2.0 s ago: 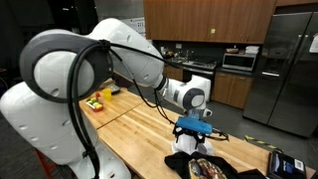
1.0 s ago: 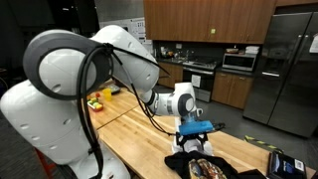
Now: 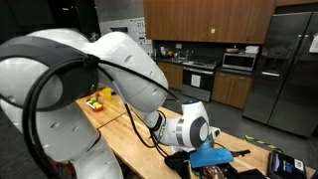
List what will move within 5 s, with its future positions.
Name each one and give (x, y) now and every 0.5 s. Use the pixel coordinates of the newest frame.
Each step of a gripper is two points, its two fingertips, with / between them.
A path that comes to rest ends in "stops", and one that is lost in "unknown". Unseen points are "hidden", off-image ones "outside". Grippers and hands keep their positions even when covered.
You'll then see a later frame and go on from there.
gripper: (225, 176)/(204, 177) outside outside outside outside outside outside stops

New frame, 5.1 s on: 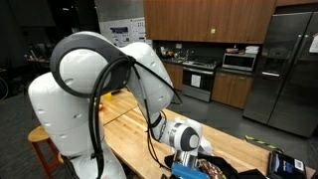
cream canvas tote bag: hidden hidden hidden hidden hidden (230, 169) (225, 160) (218, 149) (213, 150) (208, 152) (204, 144)
gripper: outside outside outside outside outside outside (237, 124)/(236, 125) (221, 110)/(220, 111) (198, 118)/(197, 118) (193, 119)/(193, 119) (197, 118)/(196, 119)

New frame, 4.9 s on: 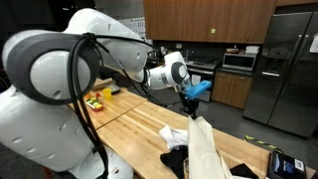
cream canvas tote bag: (205, 153) (199, 118) (193, 83) (187, 93) (167, 101) (156, 106) (155, 112) (155, 116) (151, 113) (149, 108) (150, 114)
gripper: (194, 119)/(194, 120) (205, 103)/(205, 104) (209, 49)/(209, 49) (194, 53)/(194, 54) (170, 72)/(170, 72) (155, 74)/(155, 74) (159, 85)/(159, 85) (166, 90)/(166, 90) (151, 85)/(152, 85) (146, 81)/(146, 81) (145, 81)/(148, 82)

